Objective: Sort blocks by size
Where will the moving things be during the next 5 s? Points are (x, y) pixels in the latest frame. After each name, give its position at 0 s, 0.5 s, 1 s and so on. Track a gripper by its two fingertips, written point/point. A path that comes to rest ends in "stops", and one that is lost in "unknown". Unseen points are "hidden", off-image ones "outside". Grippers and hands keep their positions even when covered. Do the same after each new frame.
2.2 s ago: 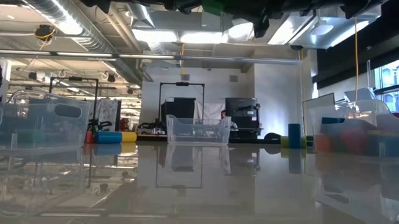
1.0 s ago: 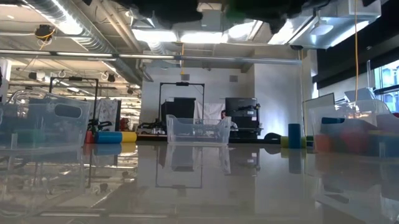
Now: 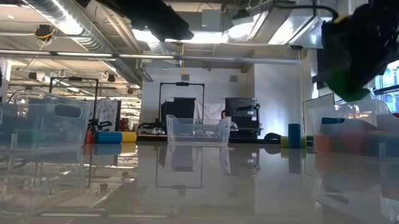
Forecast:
dark green block: (346, 84) (362, 102) (378, 120) (384, 127) stops
plain wooden block: hidden hidden hidden hidden hidden hidden hidden hidden hidden (85, 129) (99, 111)
robot's left gripper: (192, 35)/(187, 28) (189, 40)/(184, 33) (188, 38)/(185, 32) (148, 59)/(152, 59) (107, 95)/(113, 97) (87, 118)/(91, 122) (77, 129)/(81, 134) (74, 134)/(76, 138) (73, 136)/(74, 137) (84, 128)/(84, 129) (108, 108)/(108, 109)
robot's right gripper: (350, 93)/(351, 95) (376, 117)/(376, 117) (393, 109)/(396, 113) (331, 80)/(336, 86) (295, 73)/(300, 79) (288, 95)/(292, 96) (289, 101)/(293, 103) (290, 101)/(293, 103) (290, 103)/(291, 102) (288, 107)/(286, 103) (281, 104)/(280, 101)

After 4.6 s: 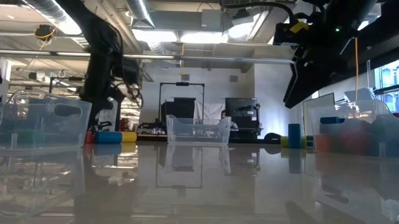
plain wooden block: (85, 129) (103, 106) (133, 93) (161, 76) (178, 40) (185, 21) (186, 11) (185, 8) (222, 25) (268, 47) (305, 65)
robot's left gripper: (88, 124)/(89, 125) (113, 105)/(114, 105) (143, 89)/(142, 88) (169, 66)/(168, 64) (185, 29)/(184, 26) (190, 2)/outside outside outside (184, 7)/outside (157, 58)/(155, 54) (159, 58)/(157, 53)
robot's right gripper: (288, 107)/(286, 102) (281, 103)/(280, 100) (278, 102)/(278, 98) (263, 92)/(263, 90) (219, 41)/(220, 36) (190, 23)/(193, 10) (184, 30)/(187, 21) (182, 22)/(183, 20) (187, 15)/(188, 13) (242, 34)/(243, 35) (322, 75)/(322, 76)

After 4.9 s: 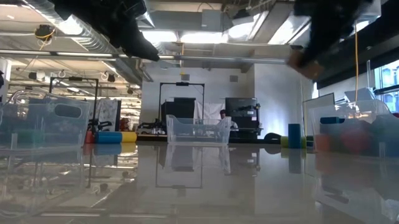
blue cylinder: (294, 136) (294, 136) (294, 136) (294, 136) (294, 136) (294, 136) (294, 136) (294, 136) (294, 136) (295, 136) (269, 109)
robot's left gripper: (159, 58)/(157, 54) (160, 56)/(158, 52) (160, 56)/(159, 51) (160, 56)/(158, 52) (160, 56)/(158, 52) (160, 56)/(158, 52) (161, 59)/(159, 55) (169, 76)/(168, 73) (170, 74)/(168, 70) (170, 73)/(168, 70) (159, 62)/(156, 58)
robot's right gripper: (301, 68)/(301, 69) (386, 102)/(387, 103) (385, 104)/(387, 105) (355, 70)/(364, 79) (306, 90)/(316, 92) (298, 105)/(308, 105) (295, 116)/(306, 115) (288, 120)/(299, 121) (289, 133)/(301, 133) (292, 136)/(298, 135) (266, 110)/(272, 110)

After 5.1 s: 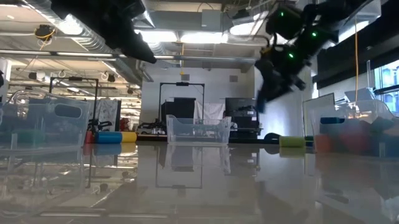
dark green block: (384, 127) (384, 127) (384, 127) (384, 127) (384, 127) (384, 127) (384, 127) (386, 128) (390, 129) stops
blue cylinder: (262, 102) (229, 91) (219, 106) (217, 122) (217, 129) (219, 132) stops
lime green cylinder: (292, 142) (295, 142) (297, 142) (300, 143) (302, 143) (304, 144) (305, 144) (307, 145) (310, 145) (316, 145) (312, 144)
clear plastic bin: (357, 129) (357, 129) (357, 129) (357, 129) (357, 129) (357, 129) (357, 129) (359, 129) (363, 129) stops
robot's left gripper: (155, 60)/(152, 56) (157, 65)/(155, 62) stops
robot's right gripper: (256, 100)/(262, 102) (224, 91)/(229, 93) (214, 108)/(219, 108) (214, 122)/(218, 122) (214, 124)/(219, 124) (209, 110)/(218, 110) (267, 85)/(268, 88) (296, 118)/(292, 117) (314, 137)/(308, 135) (319, 150)/(311, 146) (292, 146)/(288, 138)

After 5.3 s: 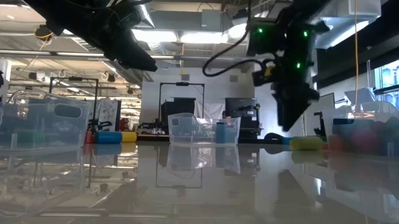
lime green cylinder: (306, 144) (301, 143) (299, 143) (282, 132) (241, 112) (205, 104) (203, 121) (199, 131) (194, 136) stops
robot's left gripper: (156, 68)/(154, 64) (156, 68)/(154, 64) (157, 68)/(154, 63) (156, 68)/(154, 64) (156, 68)/(154, 64) (156, 68)/(154, 64) (156, 68)/(154, 64) (155, 71)/(152, 67) (155, 70)/(152, 67) (141, 78)/(140, 76) (114, 103)/(117, 103)
robot's right gripper: (286, 131)/(282, 125) (305, 142)/(299, 136) (298, 146)/(294, 141) (293, 147)/(291, 145) (221, 102)/(223, 102) (193, 105)/(197, 105) (195, 114)/(200, 114) (194, 114)/(202, 115) (194, 113)/(202, 115) (194, 113)/(202, 114) (194, 101)/(202, 103)

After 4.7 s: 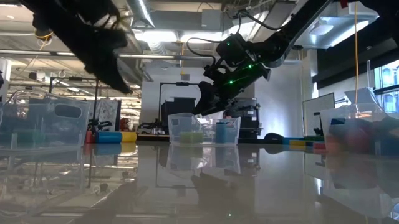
blue cylinder: (108, 138) (108, 138) (108, 138) (108, 138) (108, 138) (110, 138) (122, 139) (128, 139) (137, 140) stops
red arch block: (87, 137) (87, 137) (87, 137) (87, 137) (87, 137) (89, 138) (95, 138) (102, 138) stops
robot's left gripper: (128, 93)/(128, 92) (107, 108)/(111, 107) (96, 121)/(102, 122) (88, 124)/(96, 125) (84, 135)/(92, 136) (92, 139)/(98, 139) (97, 139)/(102, 140) (101, 141)/(105, 142) (102, 140)/(107, 140) (119, 124)/(123, 124) (111, 127)/(116, 127)
robot's right gripper: (194, 113)/(202, 114) (197, 86)/(205, 89) (221, 89)/(226, 93) (225, 91)/(230, 94) (223, 89)/(228, 91) (221, 87)/(226, 90) (222, 88)/(227, 90) (226, 92)/(231, 94) stops

